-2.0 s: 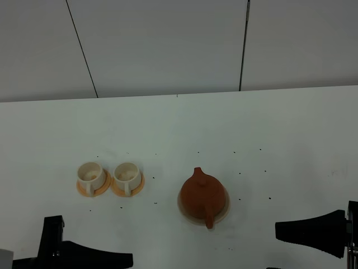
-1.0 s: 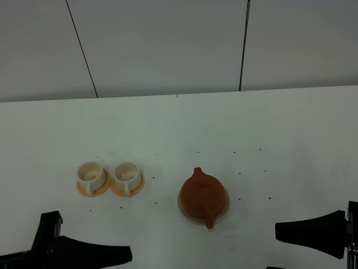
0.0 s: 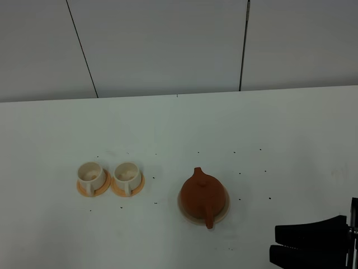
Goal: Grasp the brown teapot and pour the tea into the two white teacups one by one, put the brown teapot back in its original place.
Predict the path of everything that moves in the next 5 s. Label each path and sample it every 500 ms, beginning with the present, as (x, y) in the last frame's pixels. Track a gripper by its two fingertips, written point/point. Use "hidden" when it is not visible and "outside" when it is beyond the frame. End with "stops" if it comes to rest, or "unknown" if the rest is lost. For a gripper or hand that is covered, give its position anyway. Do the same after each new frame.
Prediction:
right gripper: (275, 234)/(270, 254) (277, 232)/(271, 250) (277, 232)/(271, 250) (278, 224)/(272, 240) (272, 205)/(271, 214) (260, 203)/(255, 207) (246, 211)/(235, 213) (232, 219)/(214, 218) (226, 217)/(205, 215) (221, 215)/(200, 213) (220, 216)/(199, 214)

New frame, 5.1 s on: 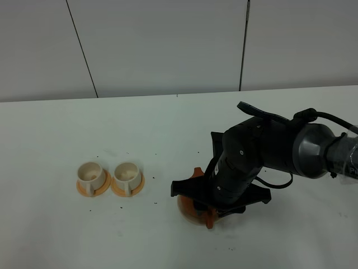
brown teapot: (203, 197) (203, 197) (203, 197) (203, 197) (203, 197) (203, 197) (203, 197) (203, 196) (204, 195) (204, 193) (203, 188)
right gripper: (220, 216)/(199, 214) (222, 217)/(201, 216) (223, 217)/(202, 217) (222, 218)/(201, 218) (220, 222)/(199, 222) (218, 219)/(200, 219) (215, 218)/(204, 219) (213, 217)/(206, 218) (213, 216)/(207, 217) (216, 213)/(210, 215) (219, 208)/(213, 210)

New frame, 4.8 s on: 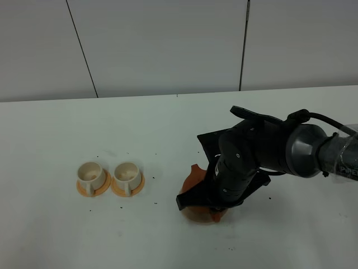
brown teapot: (204, 191) (202, 185) (200, 185) (177, 171) (151, 166) (132, 158) (122, 150) (114, 152) (114, 156) (114, 155) (113, 152)
right gripper: (218, 211)/(212, 213) (219, 205)/(213, 207) (221, 204)/(216, 207) (206, 183)/(201, 187) (179, 174)/(176, 178) (159, 165)/(157, 170) (149, 157)/(147, 161) (142, 158)/(140, 162) (141, 162)/(139, 166) (142, 160)/(139, 165) (141, 156)/(138, 161)

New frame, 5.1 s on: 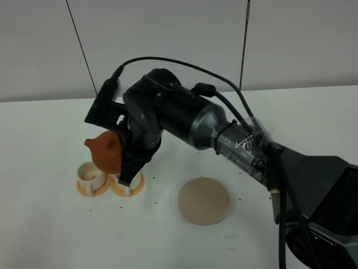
brown teapot: (113, 152) (113, 148) (112, 145) (112, 141) (113, 145) (115, 147) stops
right gripper: (140, 156)/(138, 160) (140, 152)/(138, 156) (140, 148)/(138, 153) (140, 144)/(138, 149) (141, 146)/(139, 151) (141, 147)/(140, 152) (143, 148)/(141, 153) (142, 146)/(141, 151) (140, 145)/(139, 150) (140, 143)/(140, 148) (141, 142)/(140, 147)

